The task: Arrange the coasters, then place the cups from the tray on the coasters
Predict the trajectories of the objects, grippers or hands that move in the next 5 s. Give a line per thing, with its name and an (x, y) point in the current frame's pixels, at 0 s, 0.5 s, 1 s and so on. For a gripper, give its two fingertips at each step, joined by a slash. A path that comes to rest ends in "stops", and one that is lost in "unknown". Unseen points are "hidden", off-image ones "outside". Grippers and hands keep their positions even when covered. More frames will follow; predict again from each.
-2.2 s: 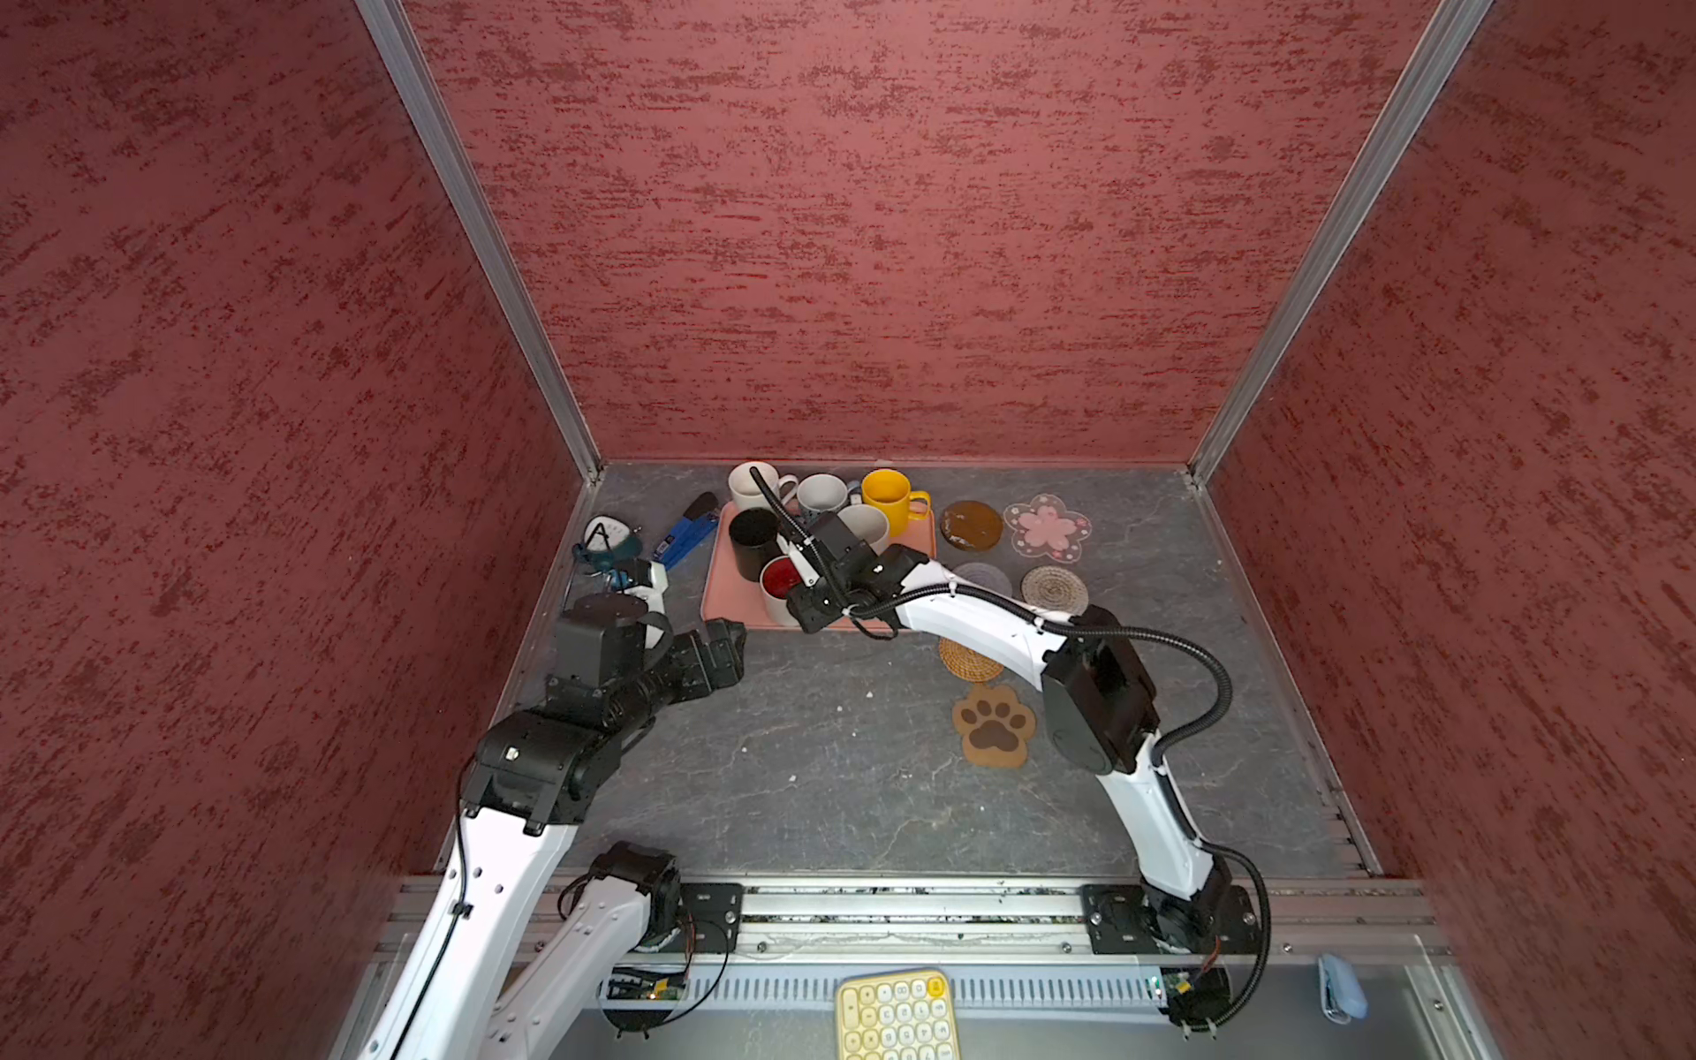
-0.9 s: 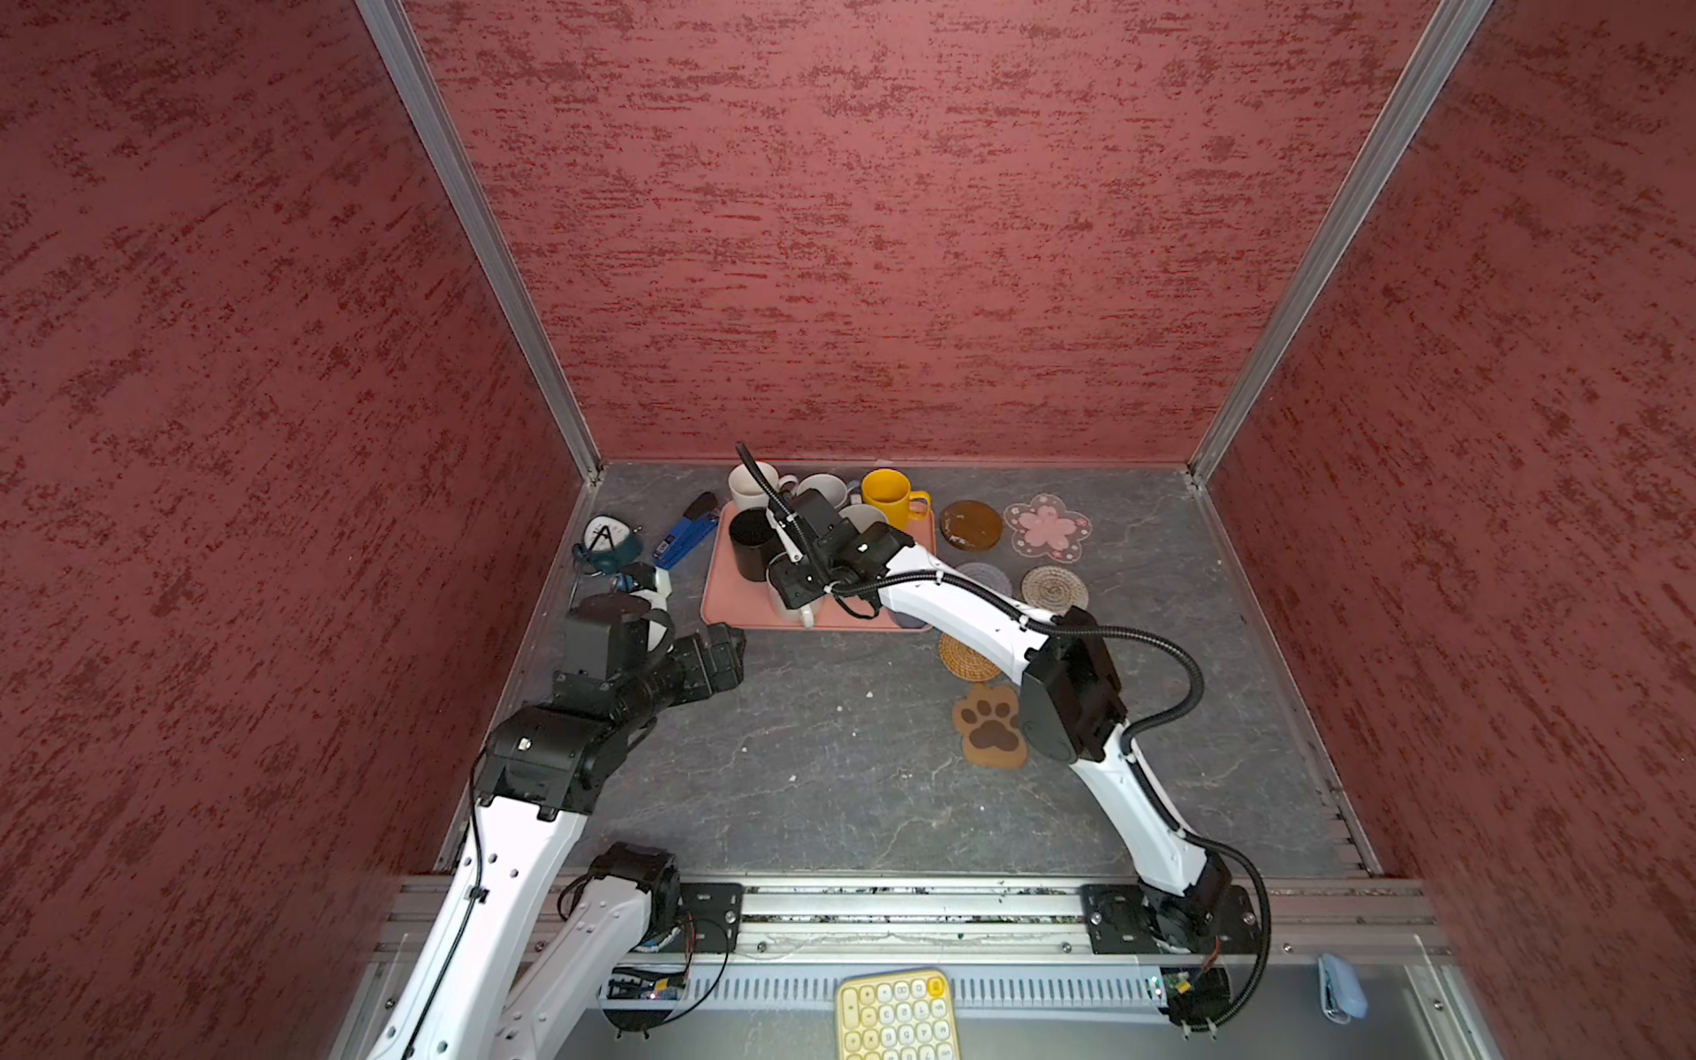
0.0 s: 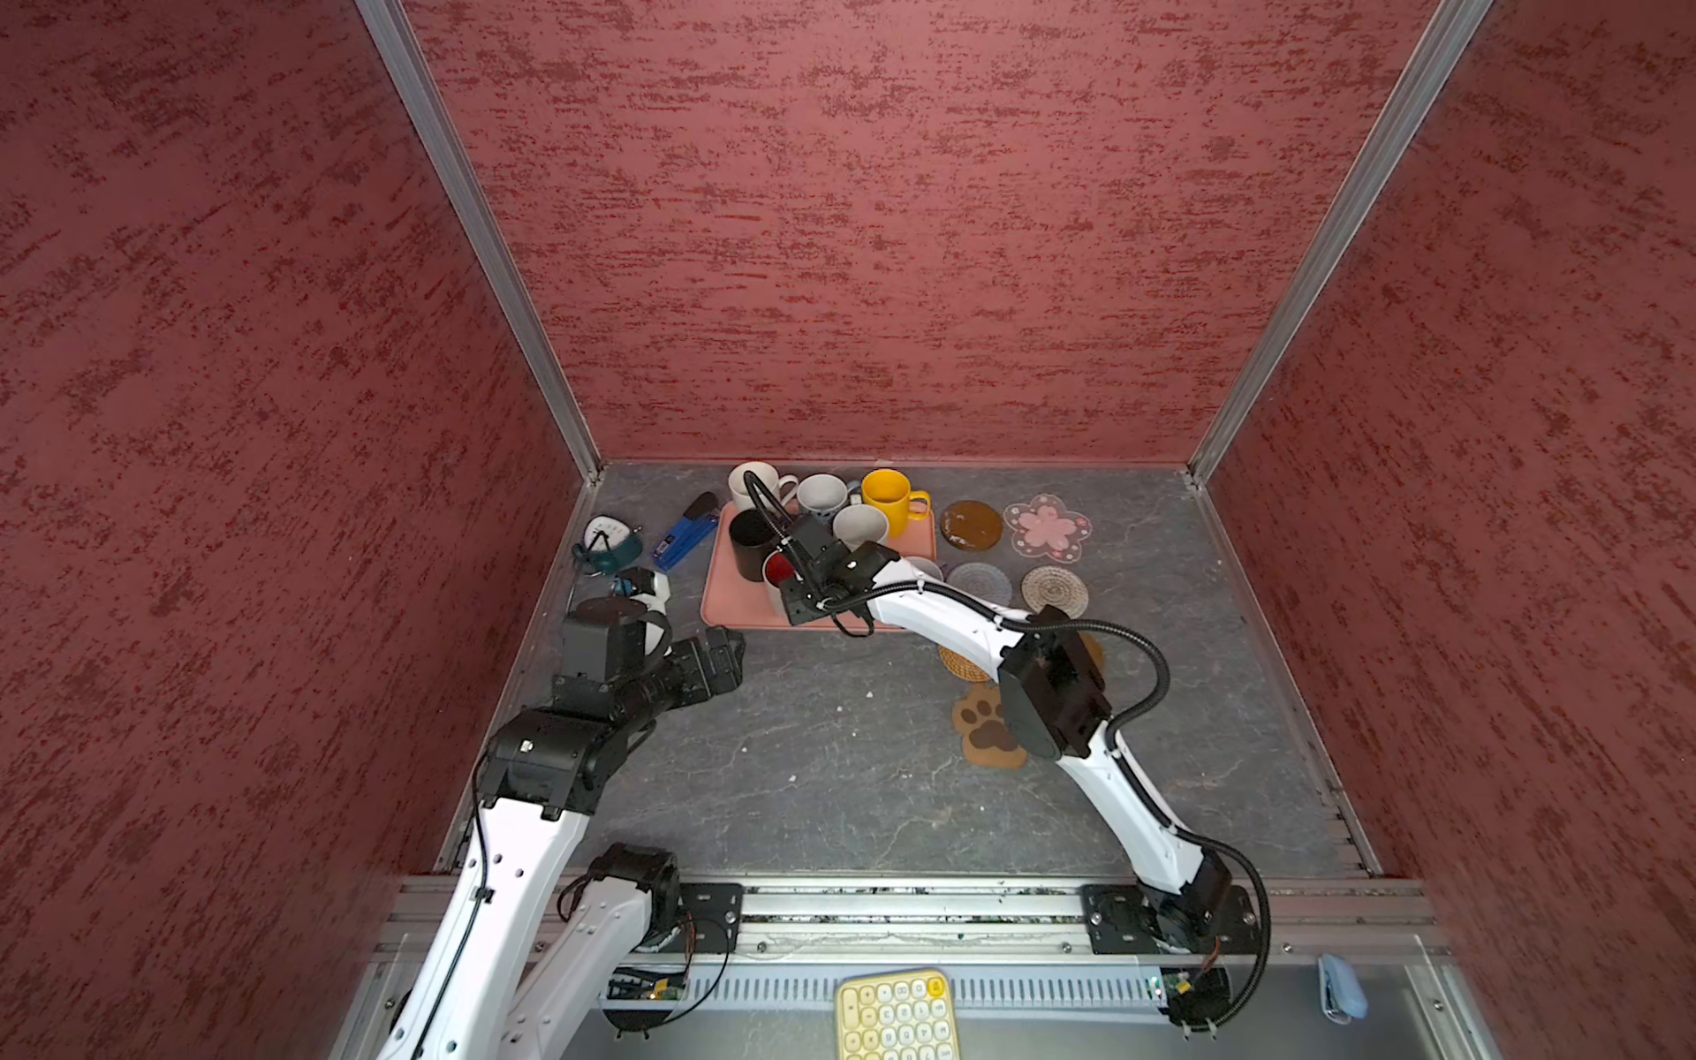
white mug with red interior: (787, 580) (790, 578) (792, 575) (799, 573) (840, 561) (885, 549) (953, 532) (983, 509) (963, 485) (968, 496) (972, 507)
robot's left gripper: (674, 657)/(742, 640) (676, 656)/(743, 639) (673, 656)/(741, 639) (668, 655)/(737, 637) (662, 643)/(733, 625) (724, 605)/(792, 595) (781, 568)/(847, 562) (778, 560)/(841, 551) (754, 567)/(816, 554) (730, 577)/(792, 562) (732, 581)/(794, 565)
robot's right gripper: (794, 597)/(821, 590) (806, 600)/(819, 597) (810, 600)/(818, 597) (818, 600)/(826, 597) (829, 577)/(839, 573) (900, 585)/(909, 582) (979, 575)/(989, 573) (992, 546)/(1002, 546) (970, 512)/(979, 512) (980, 526)/(988, 526) (980, 529)/(988, 529)

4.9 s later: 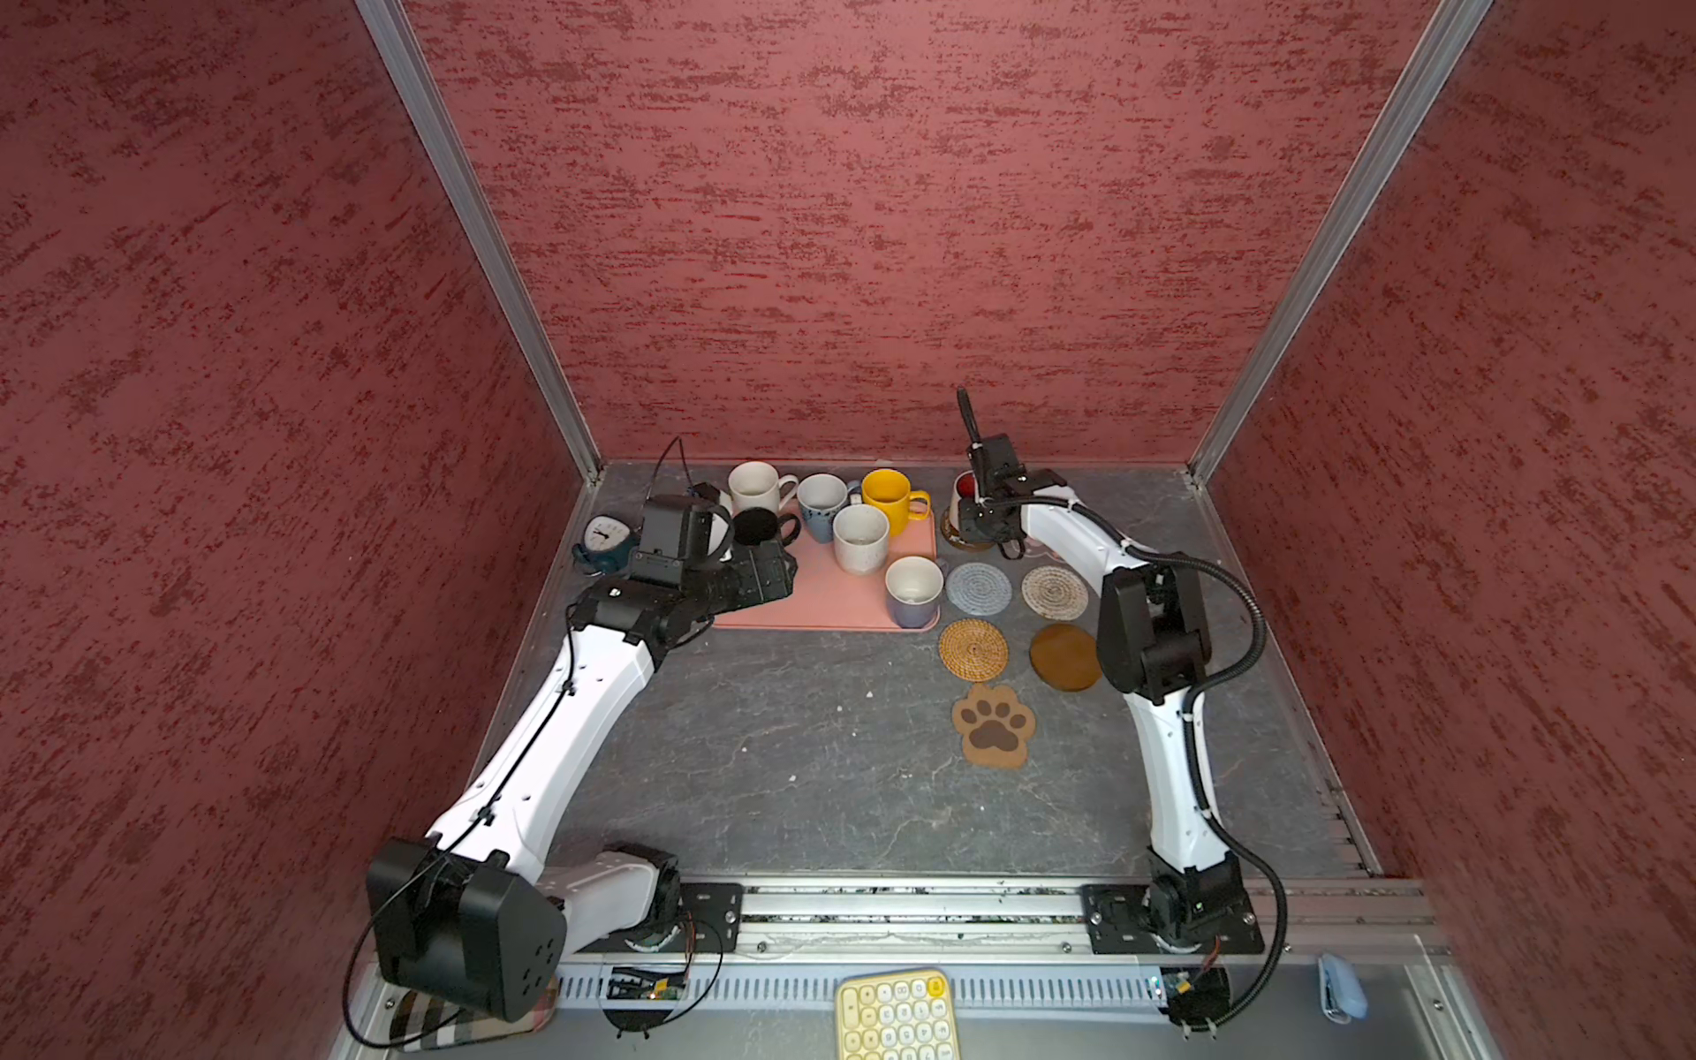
robot's left gripper: (732, 580)/(794, 564) (731, 584)/(793, 568) (727, 596)/(790, 580) (756, 652)/(820, 642) (762, 669)/(827, 661) (760, 678)/(826, 670) (758, 684)/(824, 676) stops
robot's right gripper: (981, 527)/(989, 527) (972, 527)/(995, 526) (975, 525)/(1016, 525) (1001, 540)/(1047, 540) (976, 556)/(1018, 555) (940, 535)/(979, 533) (939, 545)/(975, 543) (940, 549)/(976, 546) (950, 565)/(985, 562) (949, 593)/(984, 588) (941, 591)/(979, 586)

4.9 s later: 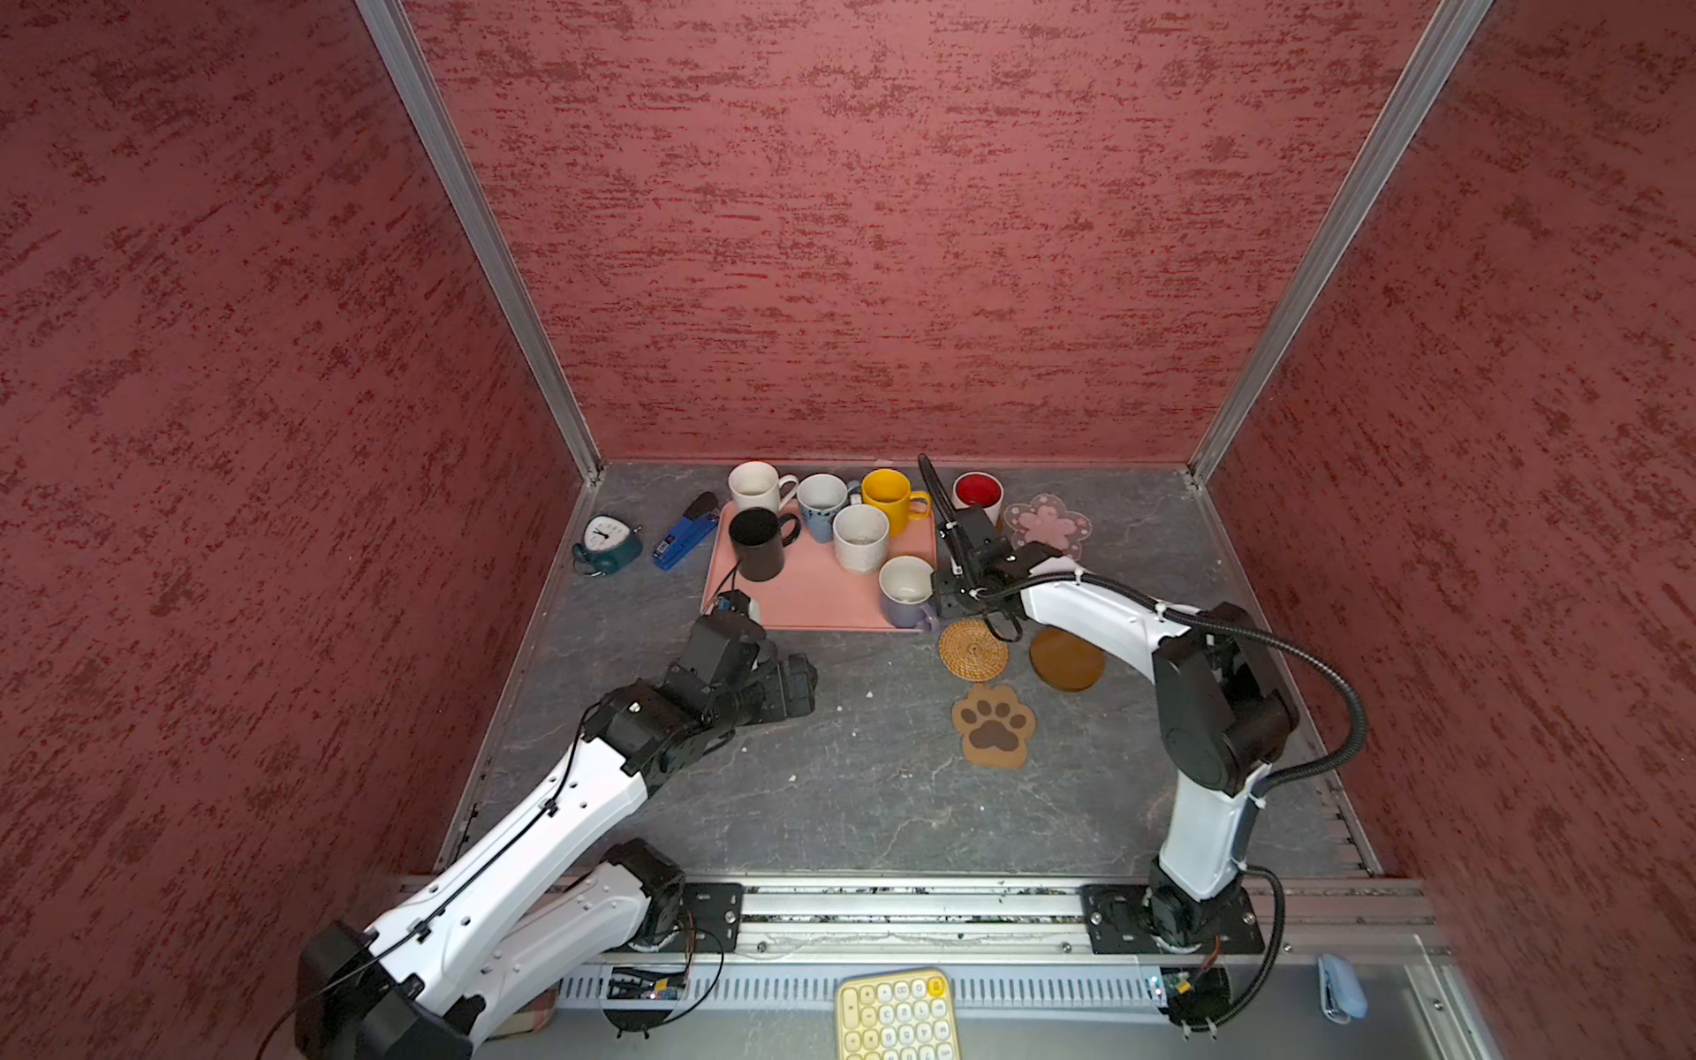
lavender mug: (906, 591) (905, 590) (905, 589) (904, 588) (902, 588) (921, 584) (985, 571) (1047, 551) (1049, 526) (1052, 501) (1052, 496)
robot's left gripper: (748, 684)/(814, 675) (719, 665)/(785, 649) (706, 666)/(770, 647) (716, 666)/(778, 647) (718, 665)/(780, 647) (722, 677)/(785, 662) (737, 686)/(803, 675) (757, 654)/(822, 643) (782, 584)/(843, 573) (797, 543)/(858, 535) (800, 543)/(860, 536)
robot's right gripper: (941, 596)/(977, 591) (939, 603)/(982, 595) (920, 634)/(958, 624) (903, 616)/(934, 607) (915, 615)/(923, 612) (932, 613)/(940, 610) (1002, 605)/(1011, 604) (1053, 585)/(1063, 586) (1056, 530)/(1066, 532) stops

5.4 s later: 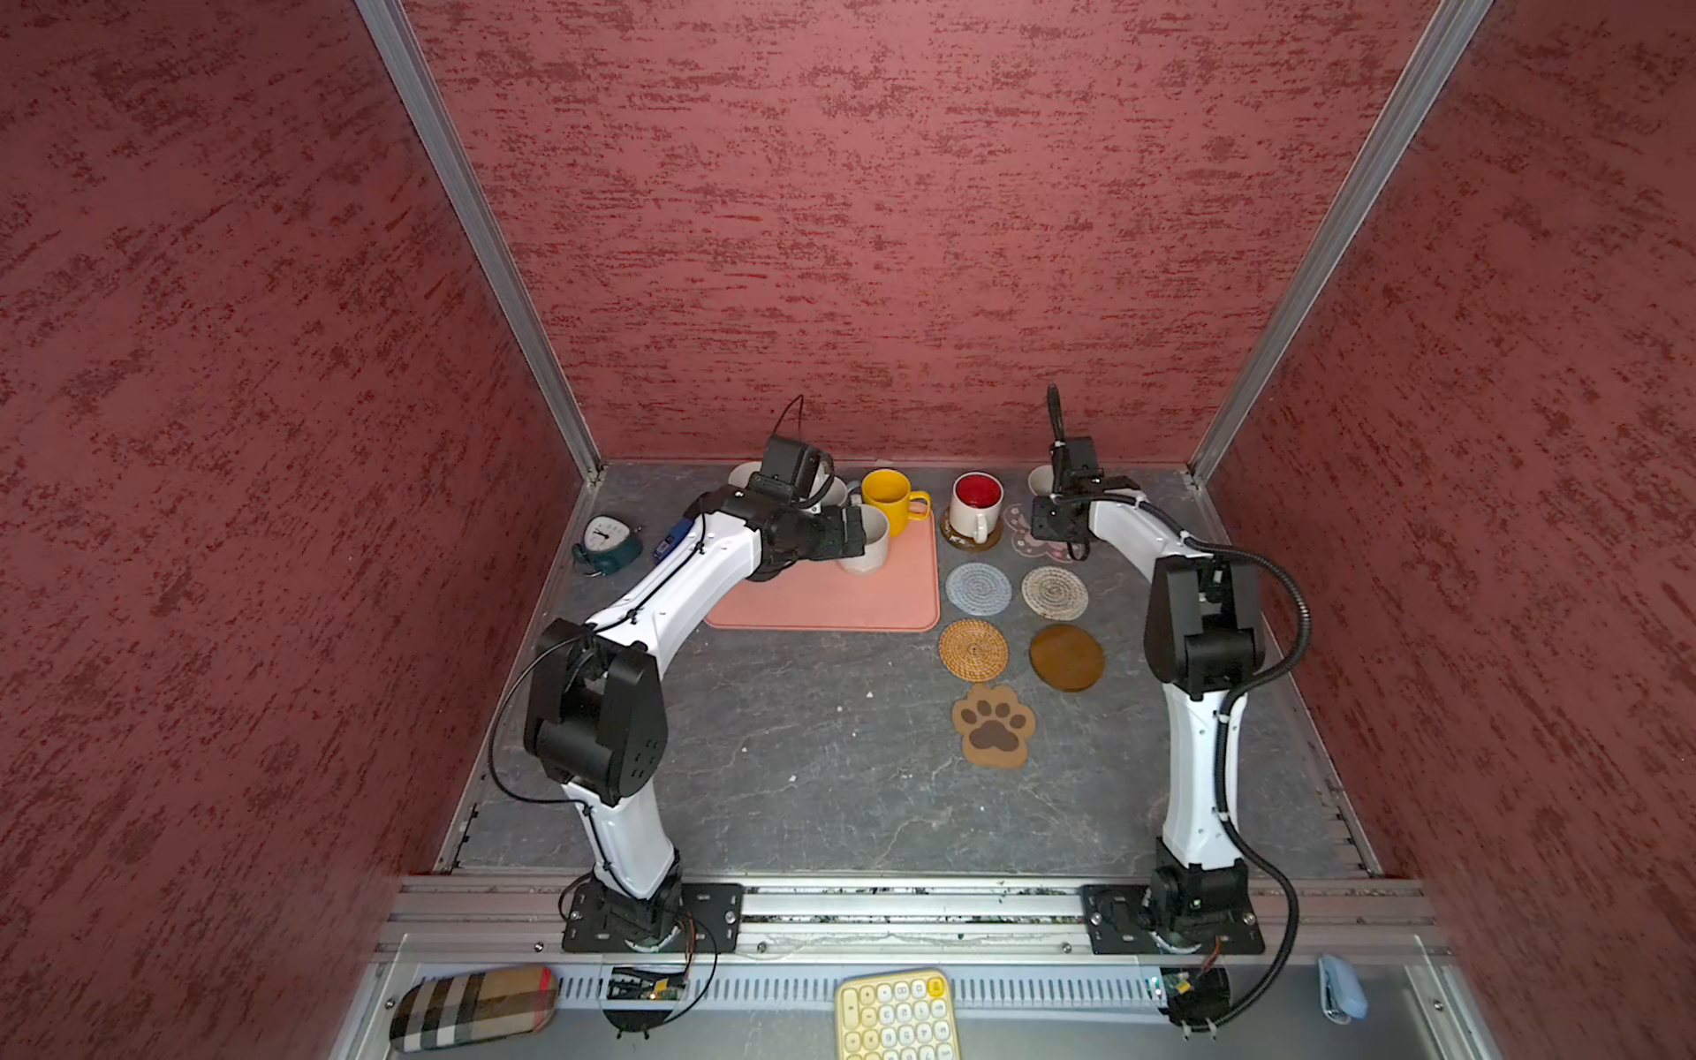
white speckled mug: (861, 538) (861, 538) (861, 538) (861, 538) (861, 538) (861, 538) (859, 538) (852, 542) (836, 547) (815, 551) (811, 551)
robot's left gripper: (804, 545)/(864, 539) (789, 559)/(852, 553) (761, 596)/(826, 587) (740, 622)/(805, 613) (730, 627)/(795, 616) (730, 629)/(794, 617) (730, 630)/(794, 618) (729, 630)/(793, 619) (722, 634)/(787, 623) stops
robot's right gripper: (1047, 525)/(1071, 527) (1052, 508)/(1090, 512) (995, 501)/(1035, 503) (928, 558)/(959, 545) (899, 547)/(925, 538) (879, 531)/(904, 523) (868, 523)/(892, 516) (856, 530)/(879, 521) (844, 558)/(867, 548) (814, 583)/(837, 569) (817, 564)/(840, 547)

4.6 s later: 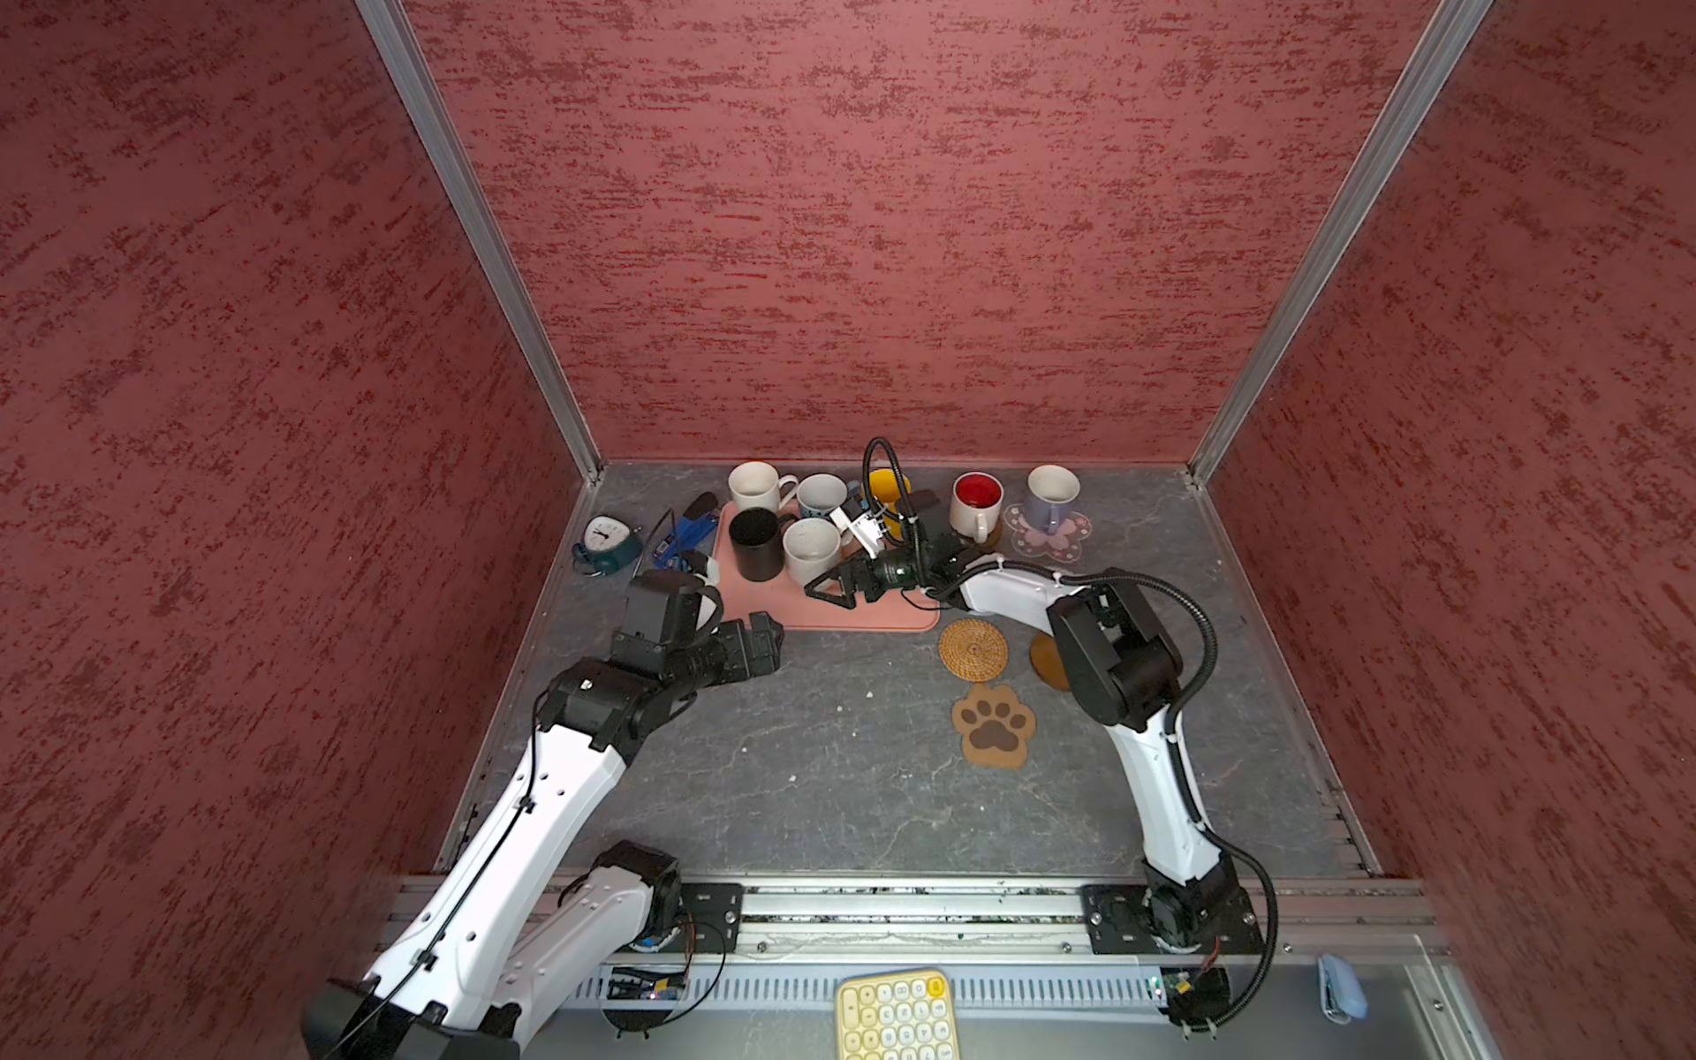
robot's right gripper: (810, 586)/(833, 570) (819, 551)/(843, 534) (836, 525)/(861, 514) (831, 524)/(855, 514) (830, 524)/(850, 517) (827, 521)/(847, 513) (828, 534)/(848, 526) (840, 565)/(859, 559) (825, 579)/(843, 567) (800, 599)/(817, 584) (827, 553)/(855, 536)

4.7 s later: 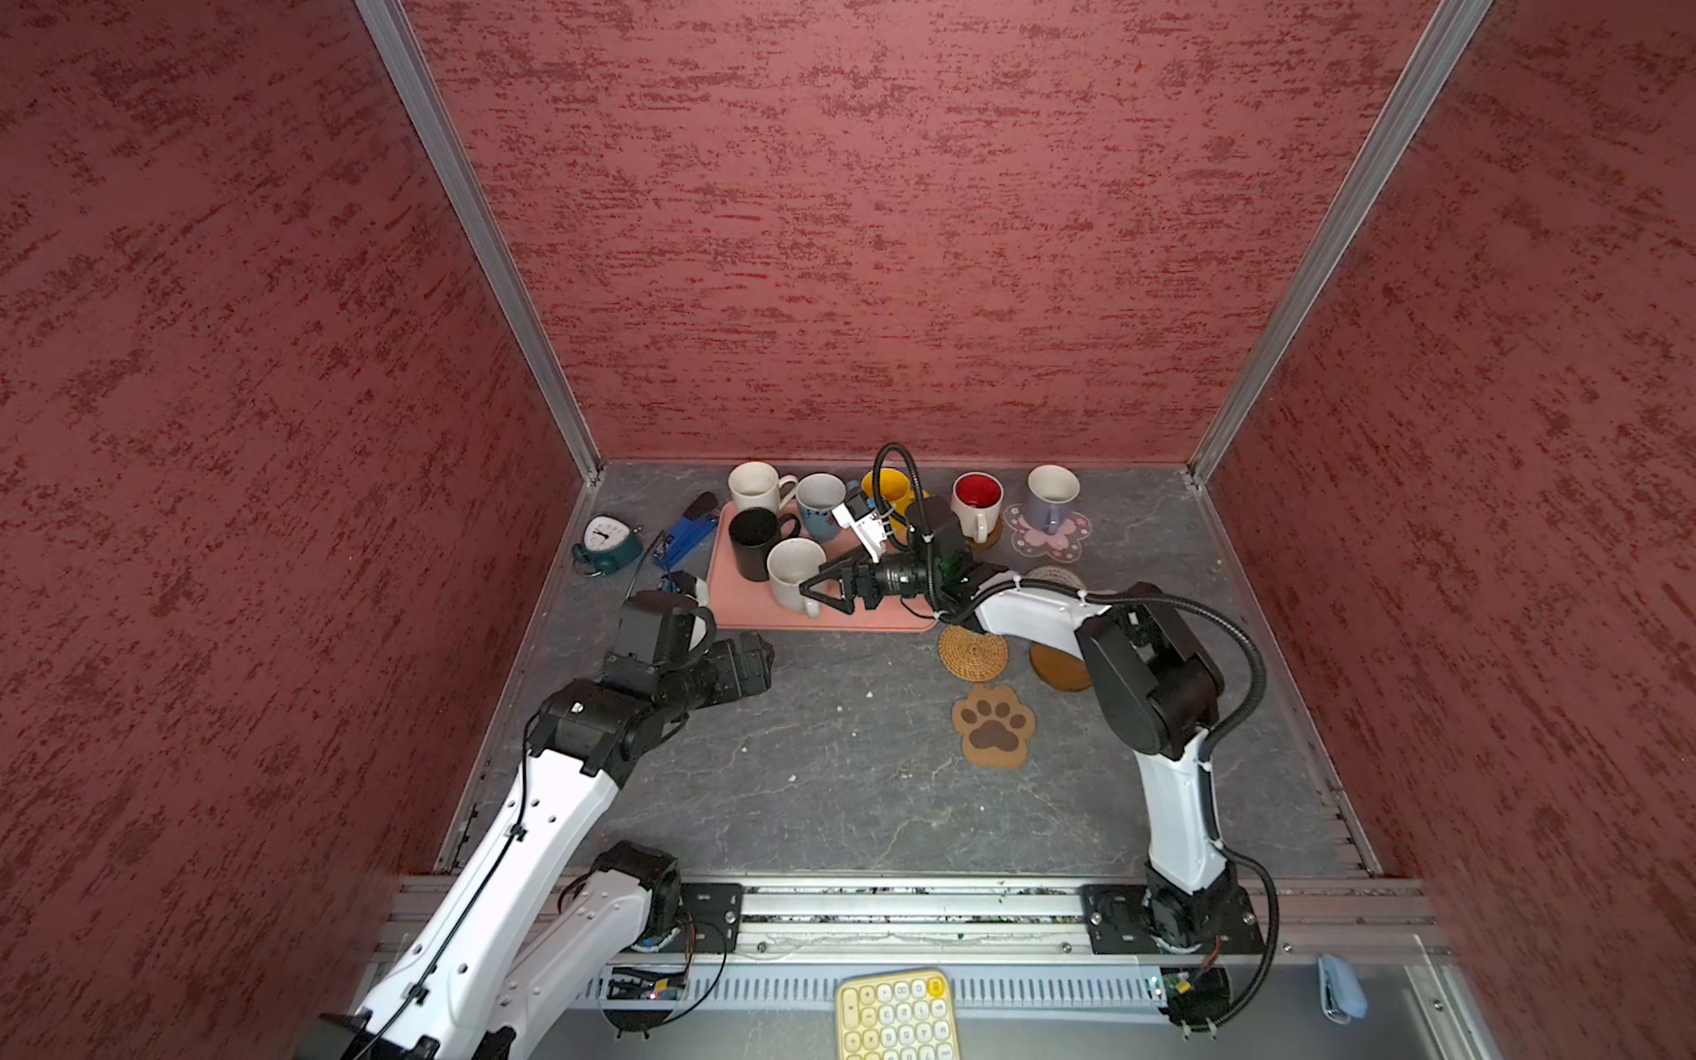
white speckled mug: (795, 572) (797, 574) (798, 575) hidden hidden hidden hidden hidden (922, 546) (961, 544) (977, 557)
robot's left gripper: (705, 666)/(771, 652) (719, 654)/(785, 642) (750, 628)/(812, 617) (771, 615)/(824, 606) (786, 600)/(824, 594) (793, 603)/(811, 601) (797, 603)/(806, 603) (836, 577)/(846, 578) (897, 564)/(907, 566) (941, 565)/(951, 568) (958, 574)/(968, 577)
robot's right gripper: (804, 584)/(823, 567) (876, 537)/(913, 529) (985, 562)/(1031, 574) (1024, 592)/(1075, 616) (1029, 593)/(1079, 618) (1030, 596)/(1080, 621) (1024, 603)/(1074, 626) (1029, 597)/(1077, 621) (1045, 555)/(1092, 583) (1069, 549)/(1114, 582) (1075, 551)/(1117, 585)

